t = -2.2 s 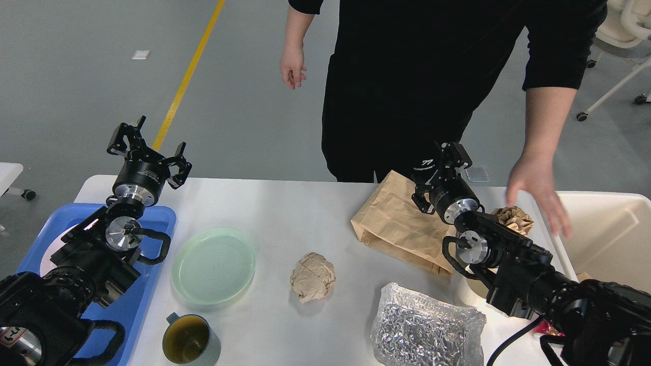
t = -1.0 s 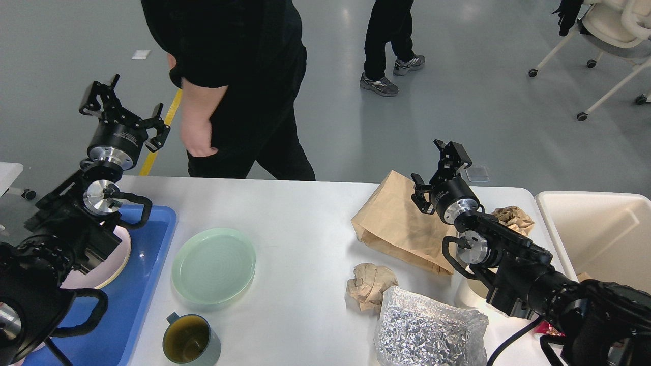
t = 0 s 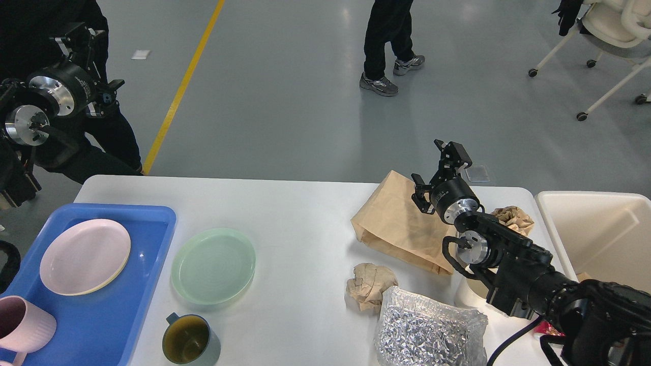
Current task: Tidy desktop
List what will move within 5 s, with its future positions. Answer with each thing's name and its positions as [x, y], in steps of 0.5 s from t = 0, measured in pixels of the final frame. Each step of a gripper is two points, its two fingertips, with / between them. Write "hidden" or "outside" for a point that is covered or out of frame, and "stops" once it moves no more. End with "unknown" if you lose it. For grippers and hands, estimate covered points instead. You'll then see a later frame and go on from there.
robot's left gripper: [103, 36]/[120, 80] [104, 41]/[120, 84] [127, 45]/[133, 87] [183, 54]/[164, 89] [190, 111]/[147, 120] [169, 159]/[120, 153] [176, 215]/[126, 208] [171, 294]/[123, 285] [180, 307]/[134, 298] [185, 333]/[138, 325] [181, 346]/[165, 343]

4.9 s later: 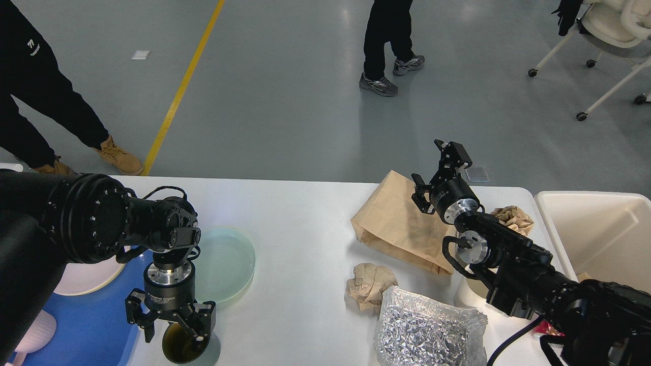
robot's left gripper: [183, 345]/[158, 340] [178, 345]/[178, 345] [183, 296]/[183, 296] [182, 283]/[182, 283] [196, 222]/[148, 210] [180, 199]/[126, 184] [181, 267]/[131, 254] [180, 324]/[133, 311] [185, 342]/[142, 327] [180, 348]/[145, 336] [170, 338]/[166, 336]

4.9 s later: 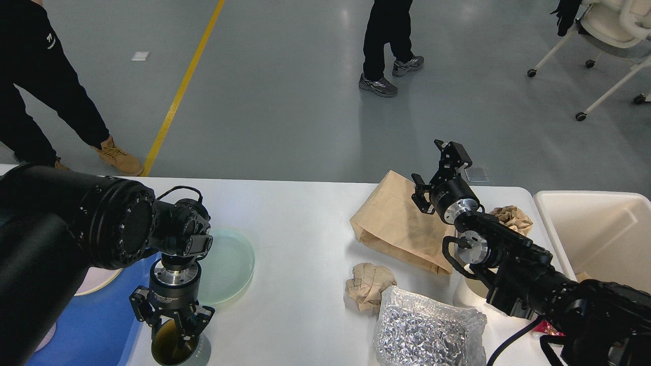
teal mug: [181, 343] [185, 346] [187, 328] [180, 336] stops
robot's left gripper: [174, 338]/[163, 335] [165, 343]/[165, 343] [172, 309]/[172, 309] [176, 263]/[176, 263] [200, 234]/[159, 225] [194, 193]/[141, 179] [177, 233]/[121, 217] [172, 295]/[123, 278] [175, 312]/[129, 296] [167, 333]/[121, 318] [168, 342]/[124, 328]

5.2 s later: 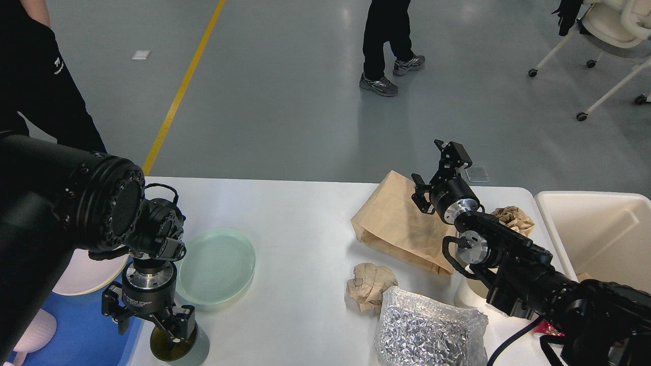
teal mug: [179, 339] [179, 339] [178, 340] [174, 334] [172, 264] [144, 241] [92, 295] [90, 311] [89, 323] stops
robot's left gripper: [167, 344]/[125, 330] [162, 345]/[133, 335] [154, 345]/[152, 344] [153, 345]/[153, 345] [149, 253]/[149, 253] [123, 230]/[123, 230] [68, 294]/[68, 294] [58, 317]/[58, 317] [70, 328]/[59, 330] [93, 315]/[42, 322] [109, 255]/[57, 255]

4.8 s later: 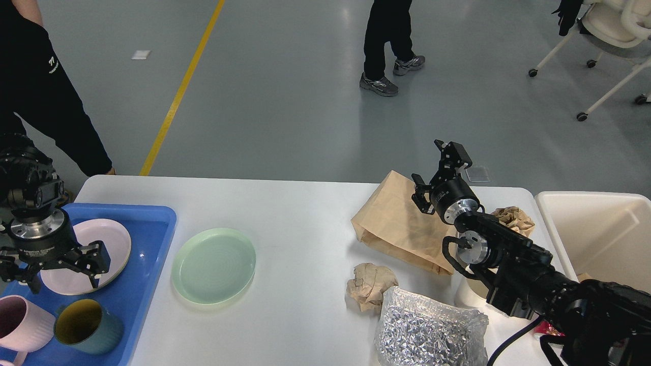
light green plate: [214, 266] [214, 266] [214, 266] [214, 266] [214, 266] [214, 266] [214, 266] [214, 266] [214, 266] [216, 271] [222, 284]
robot's left gripper: [93, 281]/[39, 285] [158, 199]/[109, 189] [170, 169]/[116, 154] [219, 254]/[177, 240] [238, 262]/[201, 246] [217, 252]/[178, 241] [193, 265]/[153, 261] [199, 283]/[160, 282] [195, 292]/[163, 293] [193, 294]/[166, 295] [185, 298]/[176, 298]

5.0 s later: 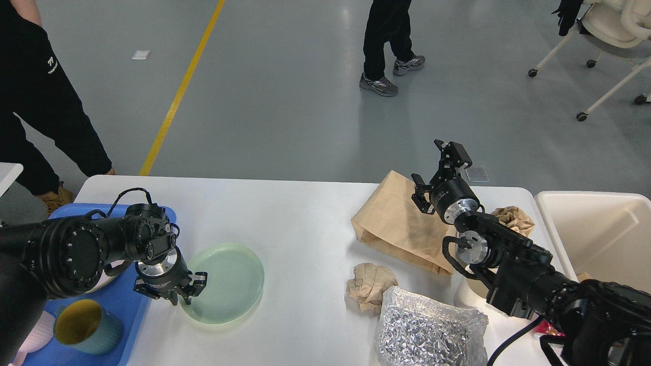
light green plate: [222, 284] [221, 295] [213, 257] [208, 200] [179, 108] [111, 180] [68, 222] [69, 248] [80, 253] [85, 256] [85, 256]
robot's left gripper: [185, 298]/[176, 298] [179, 303]/[179, 303] [165, 259]/[165, 259] [162, 188]/[162, 188] [131, 105]/[131, 105] [58, 196]/[58, 196] [14, 241]/[14, 241] [17, 264]/[16, 265] [47, 252]/[5, 272] [30, 185]/outside [64, 156]/[46, 190]

